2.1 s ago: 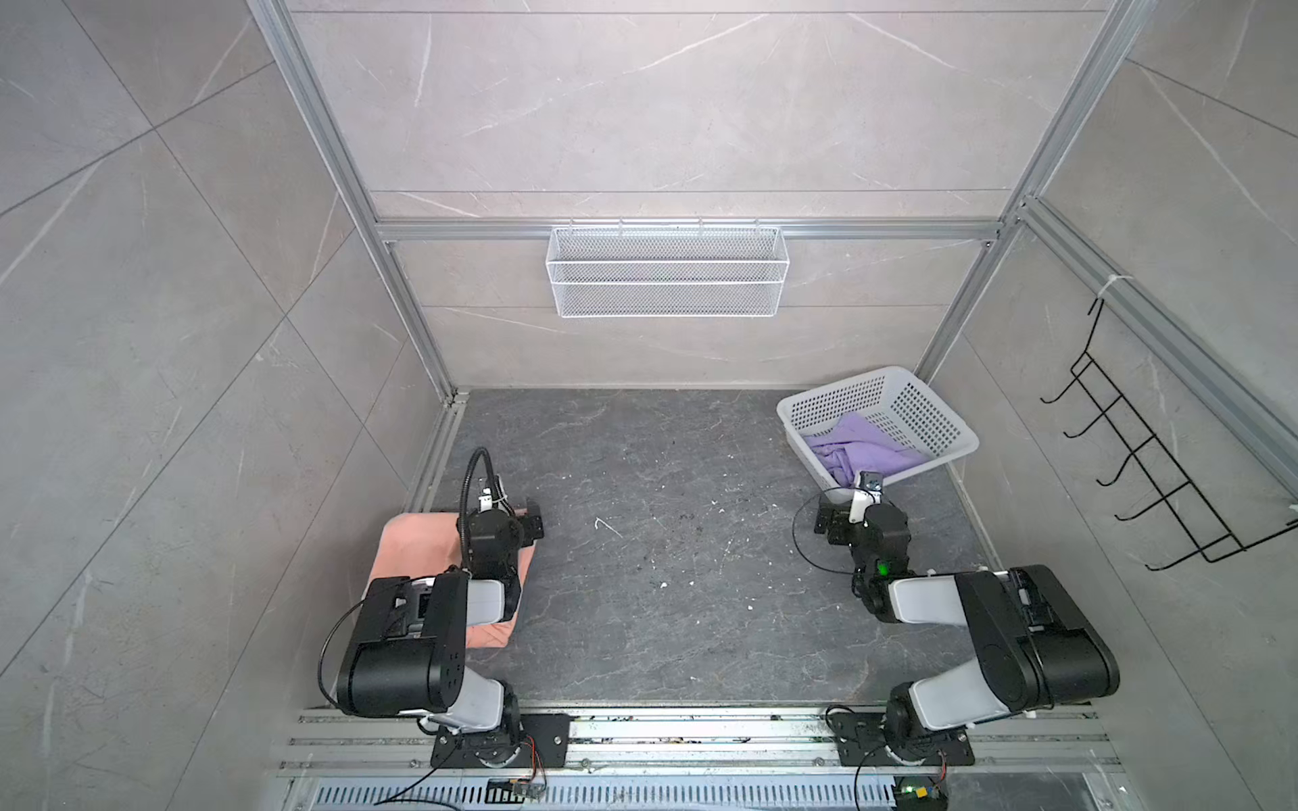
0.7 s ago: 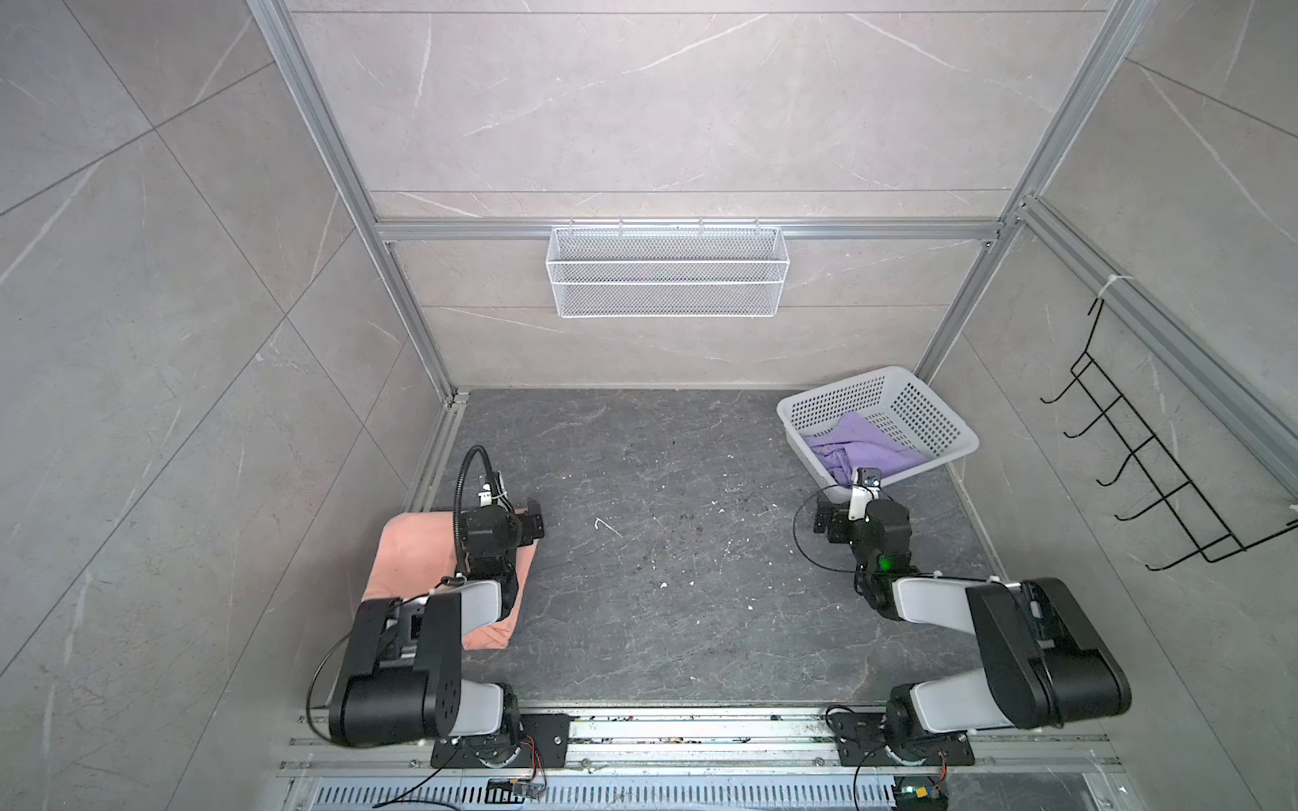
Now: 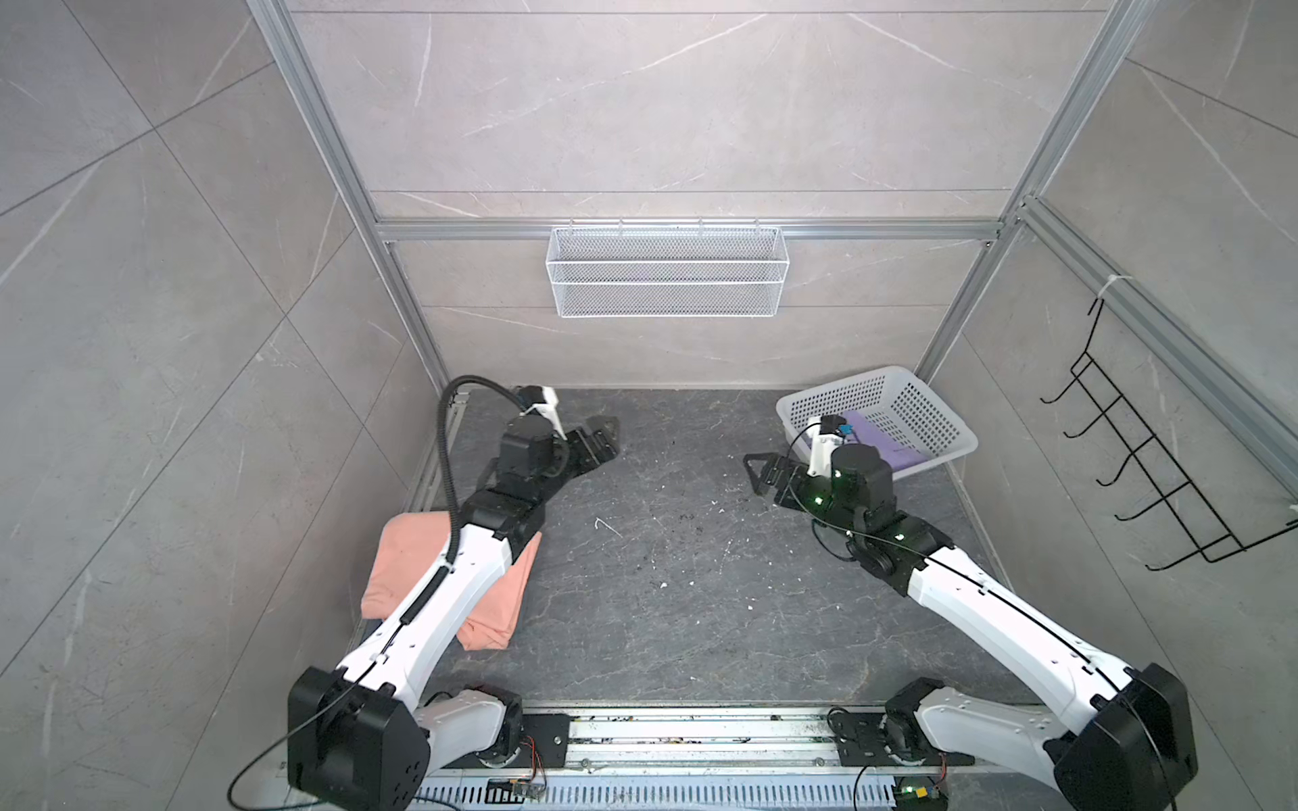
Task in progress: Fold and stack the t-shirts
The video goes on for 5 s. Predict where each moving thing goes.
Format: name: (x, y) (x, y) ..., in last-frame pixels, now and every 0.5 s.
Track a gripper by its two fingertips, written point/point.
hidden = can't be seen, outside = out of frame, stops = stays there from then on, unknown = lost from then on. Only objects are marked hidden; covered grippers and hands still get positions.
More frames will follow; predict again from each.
purple t-shirt: (862, 450) (862, 450) (862, 450) (862, 450) (862, 450) (858, 416) (807, 387) (726, 377) (653, 551) stops
left gripper: (594, 420)/(617, 424) (664, 425)/(688, 431) (708, 399)/(730, 408) (793, 438)/(799, 468) (799, 455)/(803, 483) (773, 440)/(778, 466) (698, 419)/(710, 435) (590, 408)/(613, 410) (568, 440)/(590, 442) (581, 536)/(596, 564) (578, 568)/(591, 591)
right gripper: (744, 460)/(767, 456) (758, 442)/(779, 434) (815, 426)/(830, 405) (840, 450)/(850, 428) (835, 451)/(843, 436) (858, 384)/(864, 378) (826, 321)/(833, 315) (750, 284)/(756, 278) (769, 432)/(785, 412) (733, 459)/(745, 436) (686, 473)/(693, 450)

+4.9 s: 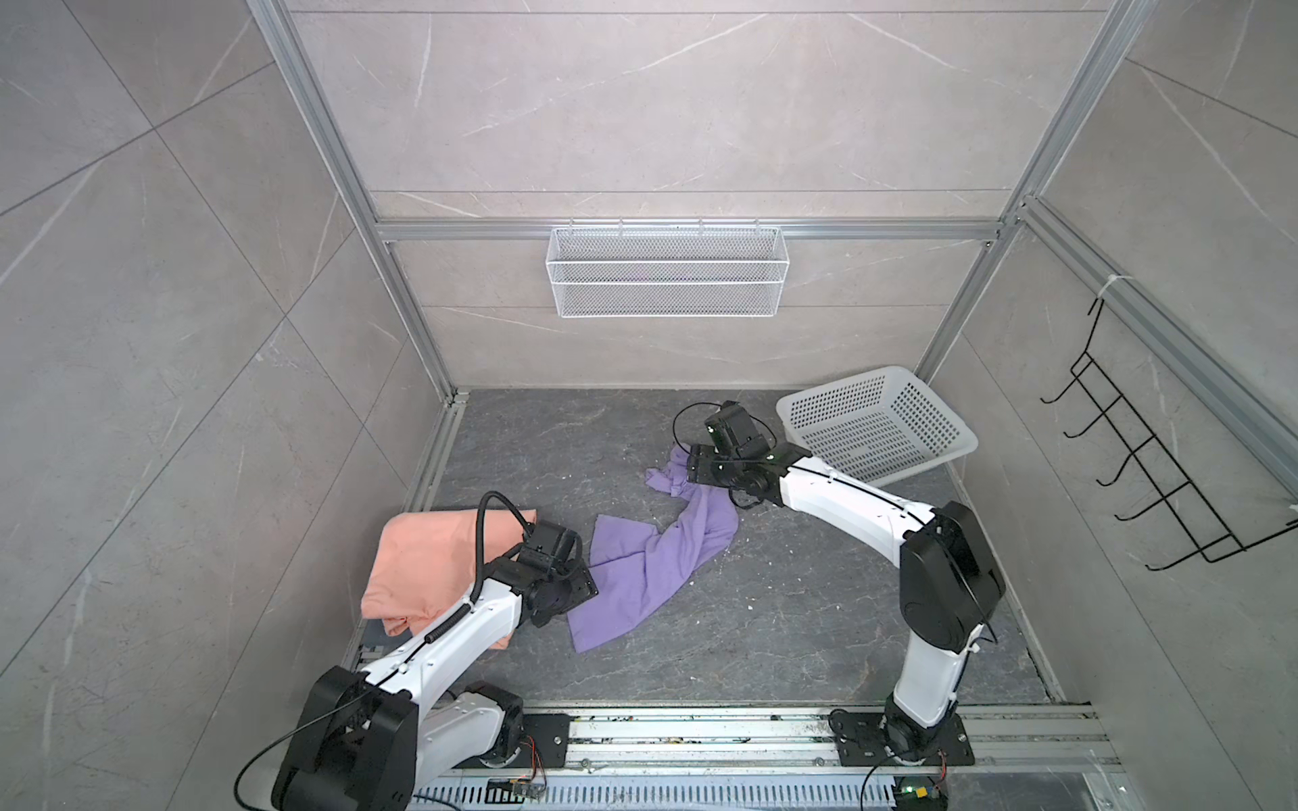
purple t-shirt: (653, 549) (653, 551) (655, 533) (659, 518) (670, 539) (673, 543) (673, 543) (674, 543) (682, 538) stops
left gripper: (578, 566)/(592, 592) (578, 580)/(584, 586) (588, 549)/(594, 555) (571, 518)/(578, 525) (553, 522)/(563, 533) (562, 518)/(576, 541) (571, 522)/(585, 549) stops
right gripper: (688, 474)/(694, 450) (679, 462)/(685, 450) (687, 454)/(693, 448) (731, 456)/(735, 449) (784, 504)/(791, 491) (774, 506)/(786, 482) (785, 526)/(797, 506) (777, 514)/(783, 506) (755, 443)/(761, 437) (744, 430)/(750, 423) (734, 426)/(740, 418)

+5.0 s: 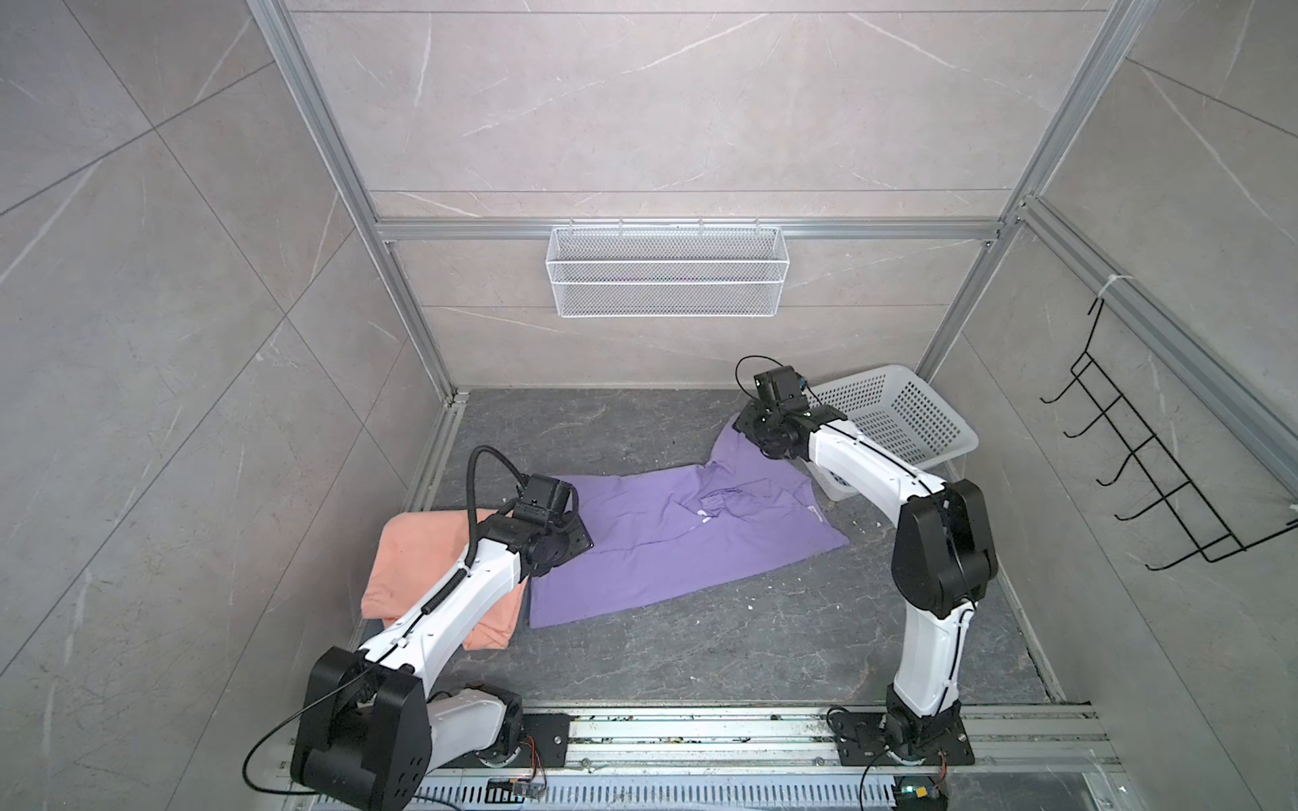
left gripper: (576, 519)/(590, 545) (579, 516)/(593, 542) (580, 513)/(594, 539) (579, 512)/(593, 538) (575, 521)/(587, 540) (572, 537)/(580, 541) (566, 558)/(574, 560) (562, 562)/(576, 562) stops
right gripper: (734, 426)/(740, 418) (735, 453)/(753, 448) (733, 471)/(757, 482) (733, 478)/(757, 497) (750, 478)/(765, 489) (783, 476)/(789, 483) (819, 543)/(827, 551) stops

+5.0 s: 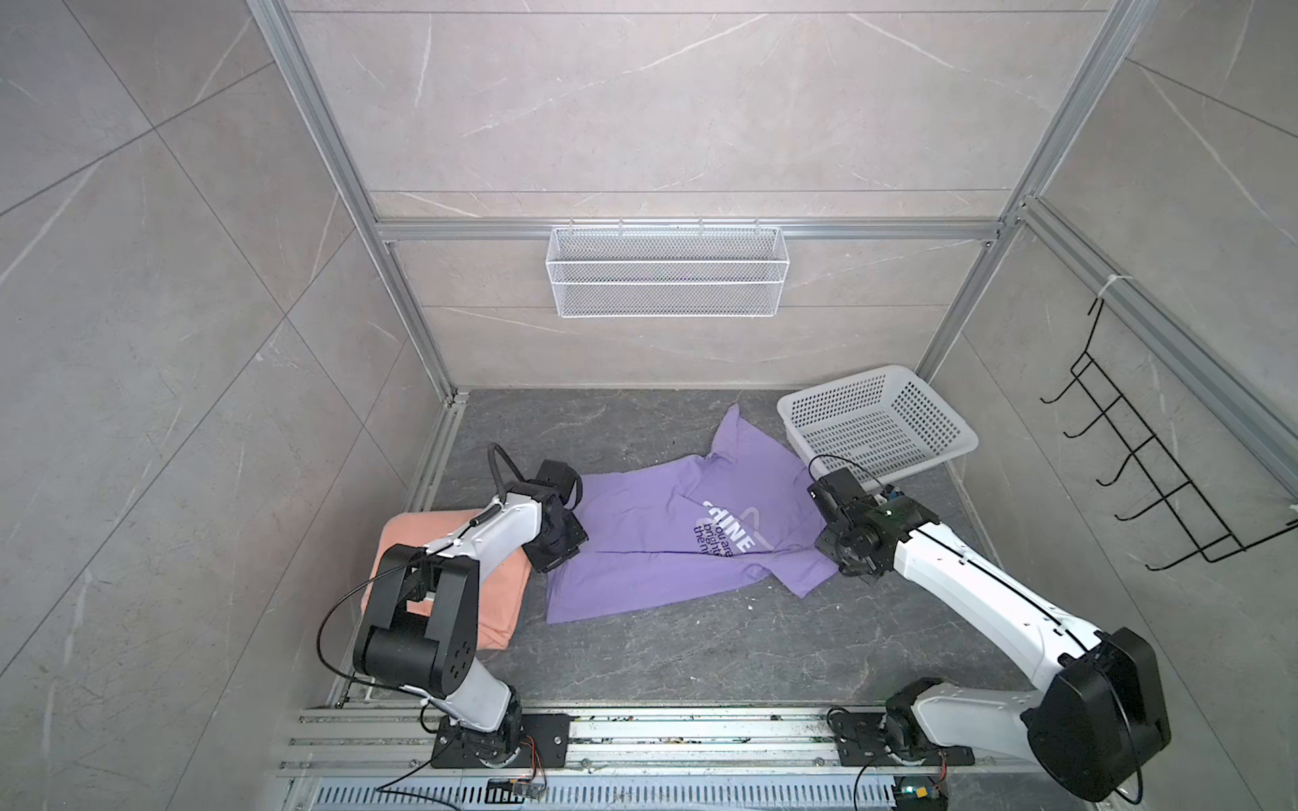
purple t-shirt: (694, 527) (691, 527) (687, 510) (689, 434) (721, 412) (694, 462) (682, 413) (680, 427) (685, 482) (689, 537) (689, 537)
left gripper: (552, 560)/(568, 556) (550, 568)/(561, 566) (542, 537)/(550, 536) (499, 395)/(508, 399) (433, 352)/(443, 356) (542, 337)/(548, 343) (526, 400)/(532, 406) (520, 455)/(529, 463) (520, 503)/(534, 515) (521, 551)/(539, 568) (574, 523)/(598, 510)
right gripper: (819, 545)/(830, 556) (815, 541)/(822, 548) (820, 508)/(826, 511) (875, 354)/(882, 346) (947, 217)/(956, 209) (763, 239)/(769, 231) (799, 345)/(805, 337) (822, 427)/(830, 415) (836, 493)/(847, 474) (850, 560)/(864, 533) (765, 475)/(779, 451)

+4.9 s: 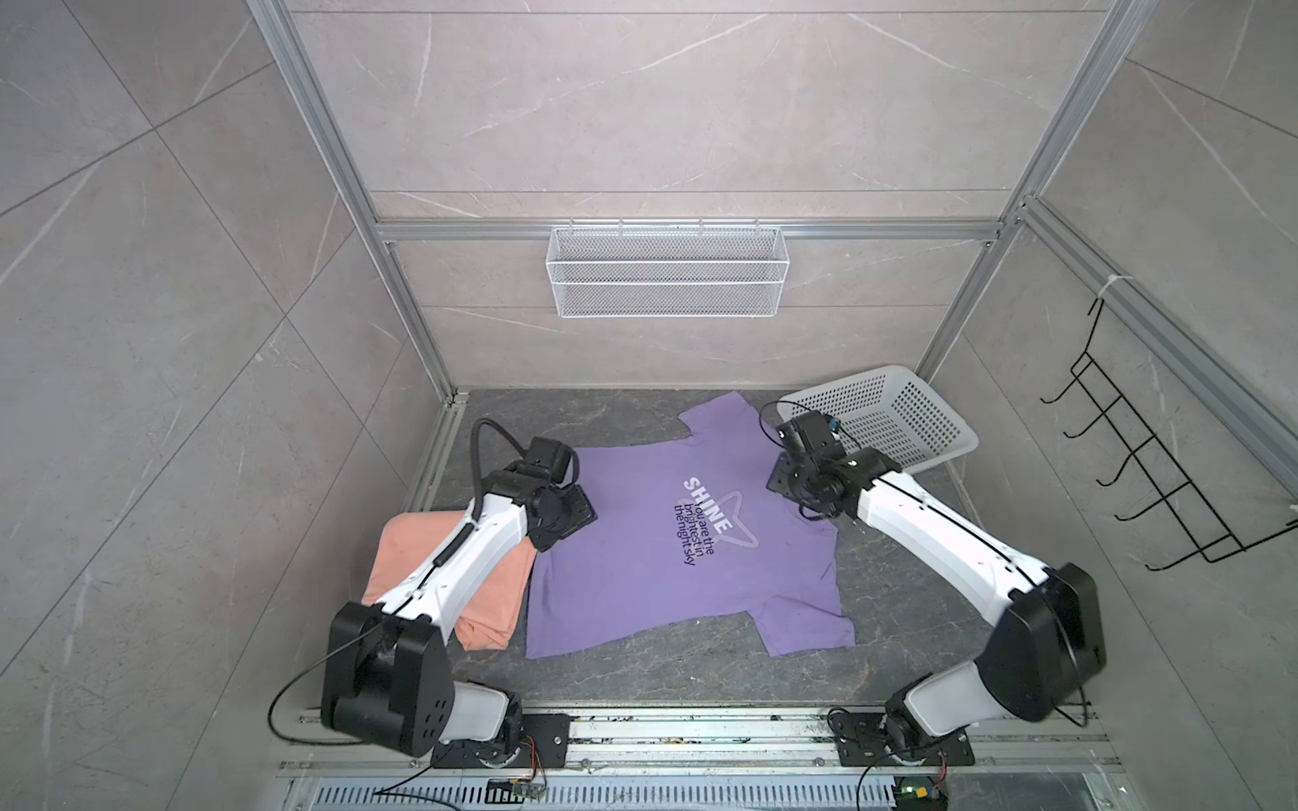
purple t-shirt: (689, 537) (689, 537) (689, 537) (689, 537) (689, 537) (689, 537) (718, 544) (740, 549) (736, 549) (730, 549) (721, 549)
white plastic laundry basket: (876, 430) (876, 430) (876, 430) (875, 460) (881, 485) (884, 485) (912, 490) (935, 495) (942, 494) (953, 493) (961, 493)
left gripper: (570, 525)/(592, 513) (592, 515)/(621, 499) (595, 512)/(625, 496) (596, 511)/(627, 495) (597, 513)/(627, 497) (598, 513)/(629, 497) (597, 519)/(629, 502) (595, 527)/(629, 510) (585, 532)/(622, 513) (574, 530)/(611, 509) (563, 519)/(600, 497)
right gripper: (769, 487)/(783, 462) (748, 428)/(763, 405) (795, 455)/(804, 444) (854, 496)/(862, 490) (864, 488)/(873, 481) (740, 470)/(755, 452) (789, 484)/(800, 471) (827, 495)/(836, 487) (822, 488)/(831, 476) (813, 476)/(824, 457) (794, 452)/(807, 431)

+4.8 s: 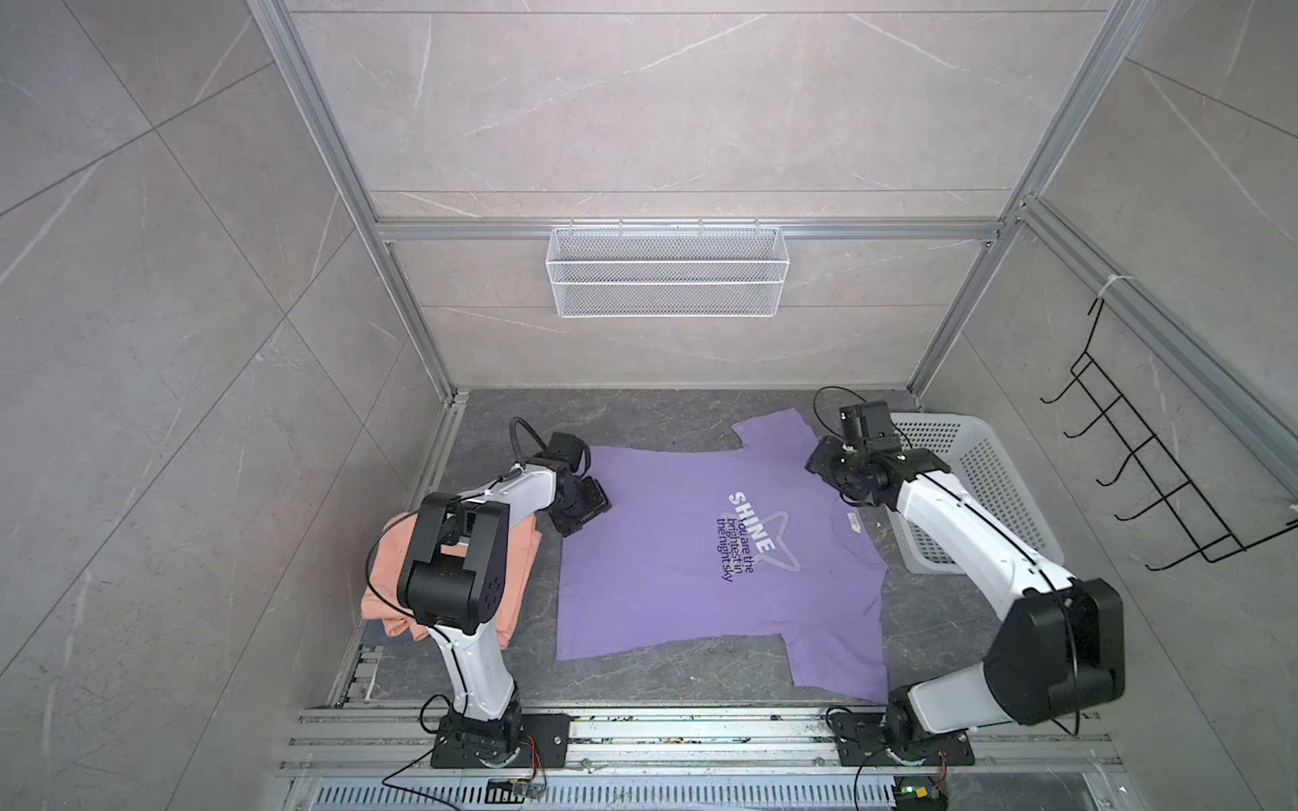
left gripper: (568, 529)/(604, 507) (556, 504)/(593, 483) (554, 472)/(586, 457) (554, 458)/(583, 445) (554, 462)/(582, 447) (557, 470)/(584, 452) (568, 472)/(588, 458) (574, 470)/(588, 461) (577, 461)/(585, 455) (580, 448)/(586, 444) (573, 447)/(579, 443)
right gripper: (807, 468)/(819, 446) (775, 428)/(789, 407) (760, 412)/(774, 390) (757, 400)/(771, 378) (760, 390)/(774, 369) (761, 400)/(772, 380) (765, 410)/(773, 395) (764, 412)/(770, 404) (772, 407)/(778, 401) (787, 395)/(793, 391) (812, 426)/(818, 420)

